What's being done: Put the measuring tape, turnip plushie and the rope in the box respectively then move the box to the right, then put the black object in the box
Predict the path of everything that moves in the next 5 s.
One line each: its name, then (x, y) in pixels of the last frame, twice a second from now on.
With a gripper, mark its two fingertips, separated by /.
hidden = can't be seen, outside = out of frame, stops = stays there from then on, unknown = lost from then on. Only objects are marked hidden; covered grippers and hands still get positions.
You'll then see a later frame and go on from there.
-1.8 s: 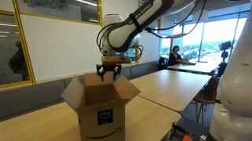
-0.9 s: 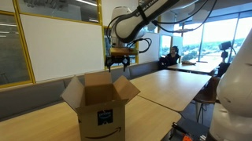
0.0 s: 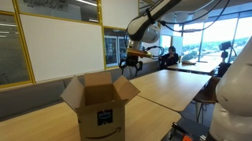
open cardboard box: (101, 109) (101, 109) (101, 109) (101, 109) (104, 108) (107, 107) (111, 106) (114, 105) stops
gripper: (135, 76)/(123, 74) (133, 82)/(121, 80) (133, 88)/(120, 85) (129, 90)/(123, 88) (126, 87)/(124, 86) (128, 85)/(126, 84) (135, 79)/(133, 78) (142, 73)/(140, 72) (143, 69)/(141, 69) (132, 64)/(130, 63) (117, 65)/(114, 65)

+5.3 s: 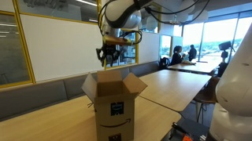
open cardboard box: (114, 105) (114, 105) (114, 105) (122, 103) (129, 100) (135, 98) (140, 96) (146, 94) stops
gripper: (111, 66)/(104, 66) (100, 71)/(86, 73) (90, 81)/(75, 84) (100, 88)/(89, 94) (109, 85)/(104, 89) (114, 82)/(113, 83) (123, 80)/(122, 81) (131, 78)/(128, 79) (131, 68)/(123, 73) (118, 63)/(106, 68) (103, 72)/(90, 74)

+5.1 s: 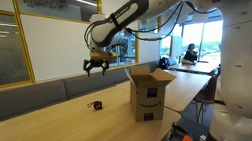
black tape measure with strap: (97, 105) (97, 105) (97, 105) (97, 105) (97, 105) (97, 105) (98, 105) (98, 105) (98, 92) (98, 77) (102, 61)
gripper: (103, 74)/(89, 76) (101, 91)/(89, 94) (101, 102)/(89, 106) (99, 102)/(88, 105) (103, 102)/(93, 106) (102, 101)/(93, 105) (103, 102)/(94, 106) (103, 103)/(95, 106) (99, 97)/(92, 100) (98, 79)/(89, 81) (106, 60)/(97, 61)

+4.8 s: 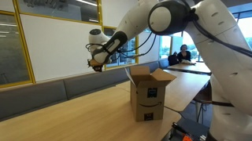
black tape measure with strap: (97, 68) (111, 52) (129, 46) (140, 54) (144, 67) (145, 78) hidden hidden hidden hidden hidden
gripper: (101, 67)/(93, 68) (115, 51)/(106, 51) (134, 44)/(126, 44) (145, 52)/(136, 53) (149, 67)/(141, 67) (150, 79)/(141, 79) (151, 81)/(140, 81) (150, 74)/(139, 75) (151, 55)/(139, 56) (162, 38)/(149, 39) (182, 35)/(170, 33)

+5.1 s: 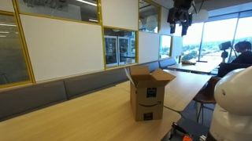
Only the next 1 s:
gripper: (184, 35)/(173, 34) (190, 43)/(180, 41) (191, 48)/(181, 47)

